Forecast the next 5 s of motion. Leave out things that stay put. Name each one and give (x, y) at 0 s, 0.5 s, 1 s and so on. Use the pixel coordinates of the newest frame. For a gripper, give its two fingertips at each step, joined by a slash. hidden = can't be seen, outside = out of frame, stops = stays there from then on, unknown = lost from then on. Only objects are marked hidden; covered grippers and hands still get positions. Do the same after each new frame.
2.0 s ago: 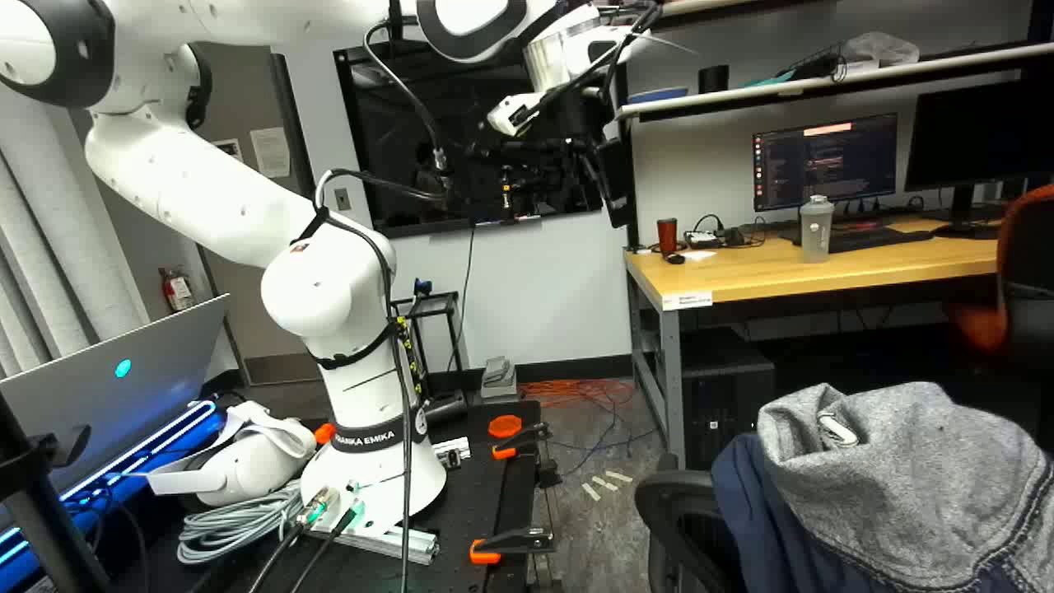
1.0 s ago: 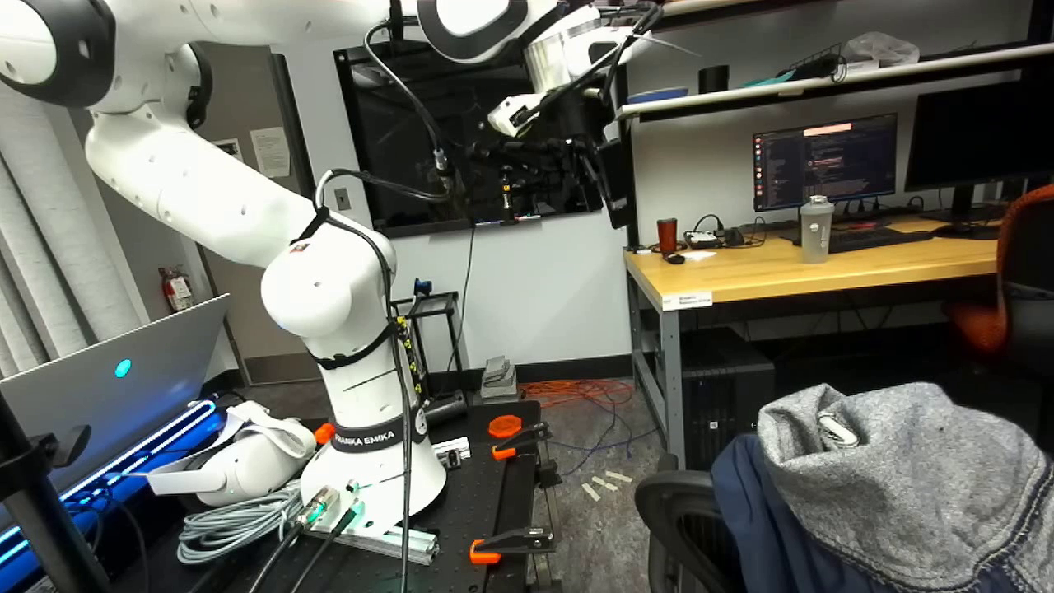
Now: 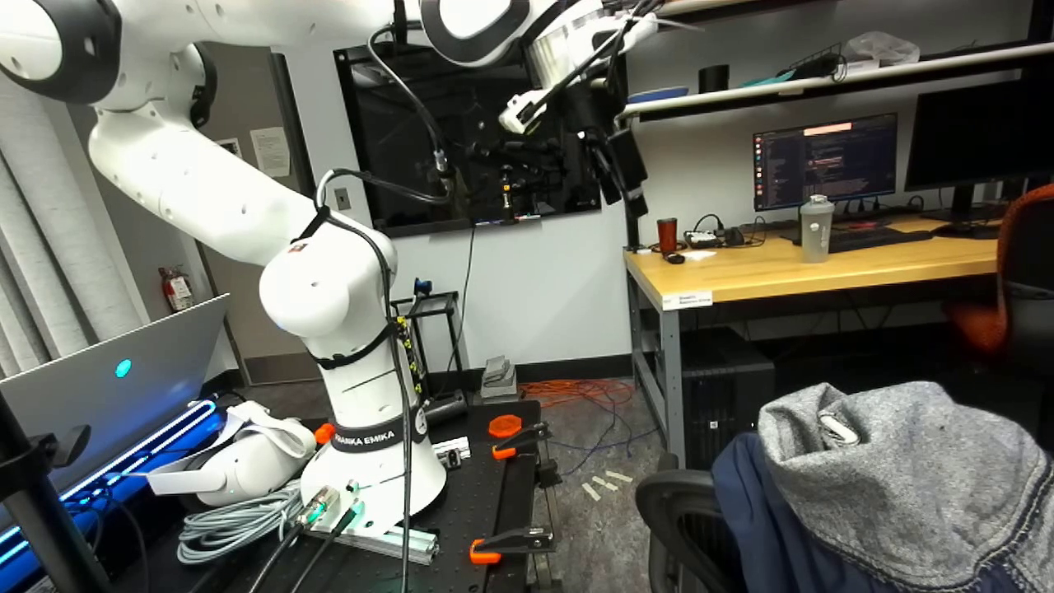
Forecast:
gripper: (640, 215)/(616, 203) (759, 138)/(725, 142) (778, 135)/(742, 139) (788, 145)/(753, 149) (839, 157)/(804, 161) (852, 214)/(836, 207) (779, 324)/(799, 295) (737, 411)/(776, 364) (826, 470)/(849, 406) (887, 501)/(890, 436) (928, 502)/(925, 476)

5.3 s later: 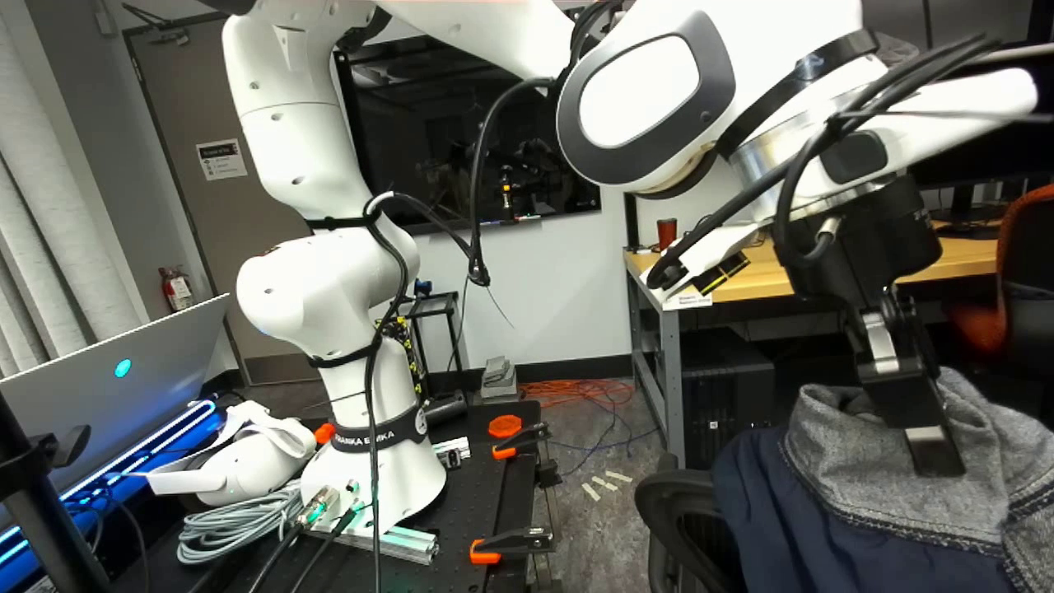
navy and grey jacket: (898, 502) (922, 425) (945, 348) (939, 303) (929, 264) (910, 298) (897, 357) hidden hidden hidden hidden
gripper: (942, 472)/(941, 467) (978, 320)/(975, 318) (967, 139)/(964, 139) outside outside (973, 26)/(970, 27) (928, 148)/(925, 148) (868, 193)/(853, 193) (849, 178)/(811, 180) stops

